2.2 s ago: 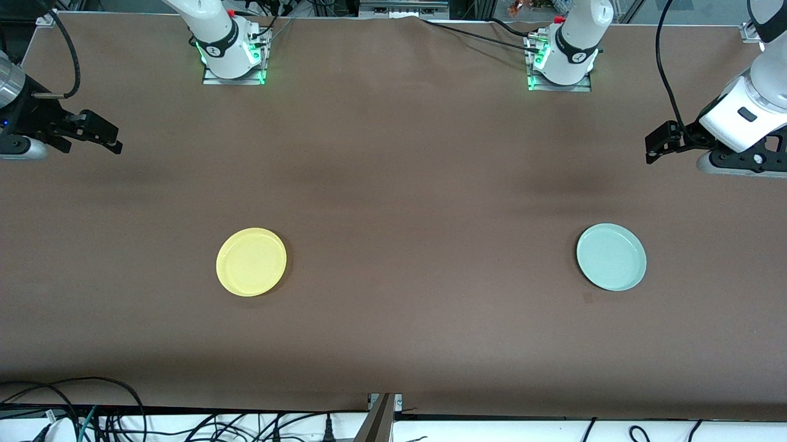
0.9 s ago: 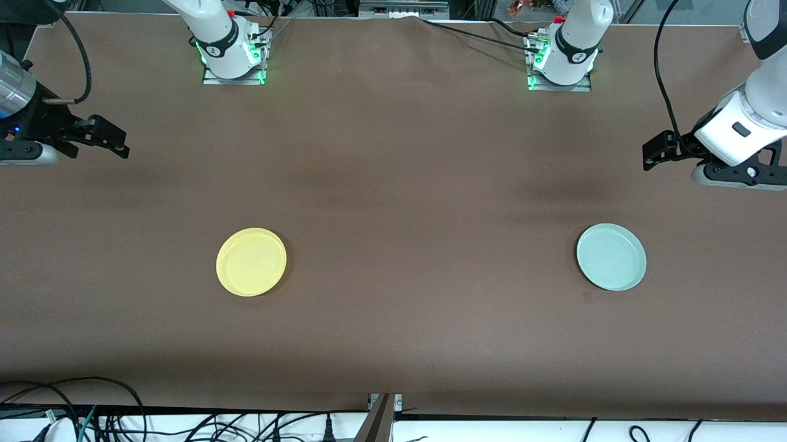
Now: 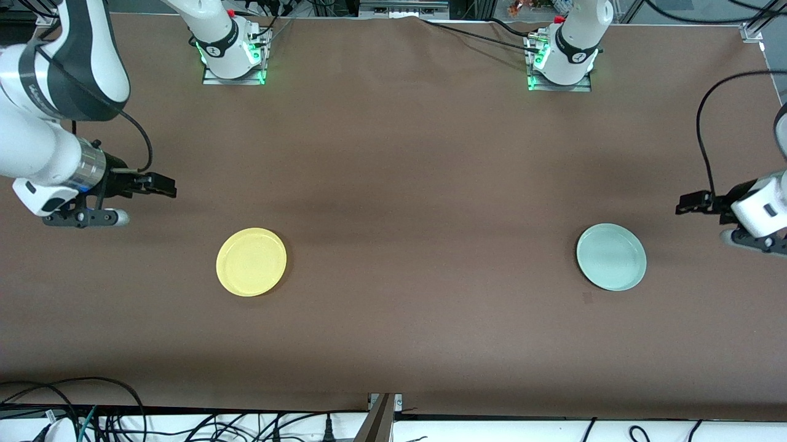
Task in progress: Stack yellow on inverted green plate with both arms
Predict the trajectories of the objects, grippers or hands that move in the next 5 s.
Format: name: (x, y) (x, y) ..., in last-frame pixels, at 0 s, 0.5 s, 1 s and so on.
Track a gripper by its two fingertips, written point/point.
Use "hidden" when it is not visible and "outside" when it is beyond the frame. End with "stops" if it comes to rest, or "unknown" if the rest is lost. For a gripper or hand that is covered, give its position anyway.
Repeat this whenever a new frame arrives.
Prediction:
pale green plate: (611, 257) (611, 257) (611, 257) (614, 258) (608, 261) (597, 264) (554, 251) (505, 235) (474, 226) (450, 222) (438, 222)
robot's left gripper: (679, 209)/(719, 219) (645, 258)/(679, 274) (630, 270)/(660, 288) (637, 276)/(650, 286) (648, 285)/(650, 286) (635, 290)/(636, 291) (587, 269)/(589, 270) (516, 235)/(517, 236) (483, 209)/(484, 209) (432, 207)/(447, 205) (387, 216)/(420, 213)
robot's right gripper: (132, 194)/(172, 194) (162, 235)/(198, 234) (189, 254)/(220, 250) (196, 259)/(228, 253) (207, 258)/(223, 256) (216, 257)/(218, 256) stops

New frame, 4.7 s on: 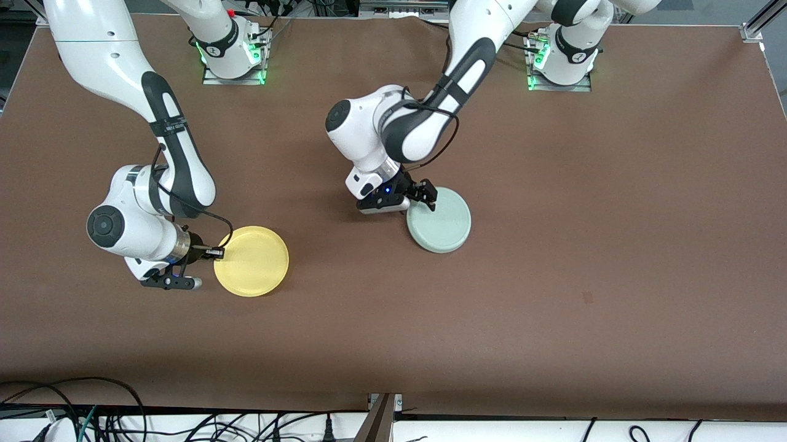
yellow plate: (251, 262) (251, 262) (296, 251) (353, 237) (410, 220) (435, 213) stops
robot's left gripper: (405, 210)/(432, 207) (394, 228)/(429, 223) (483, 231)/(526, 232) (596, 220)/(646, 228) (645, 175)/(698, 183) (667, 153)/(719, 156) (675, 155)/(727, 157) (669, 149)/(721, 151) stops
robot's right gripper: (216, 257)/(217, 257) (215, 257)/(216, 257) (250, 246)/(251, 246) (318, 226)/(319, 226) (383, 204)/(384, 204) (406, 201)/(407, 202) (406, 201)/(407, 201) (403, 199)/(410, 201) (394, 196)/(420, 204) (363, 198)/(393, 210) (298, 197)/(330, 212)

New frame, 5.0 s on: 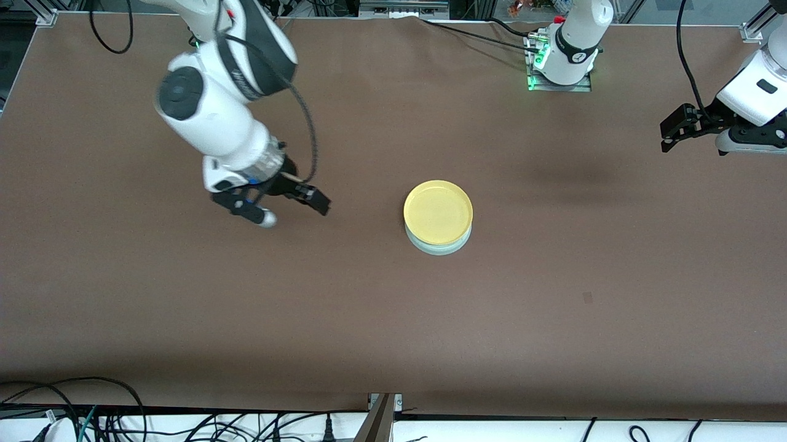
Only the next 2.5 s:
robot's right gripper: (293, 196)/(325, 211) (206, 189)/(235, 209) (152, 179)/(186, 197) (109, 164)/(148, 175) (104, 147)/(147, 157) (103, 146)/(146, 155)

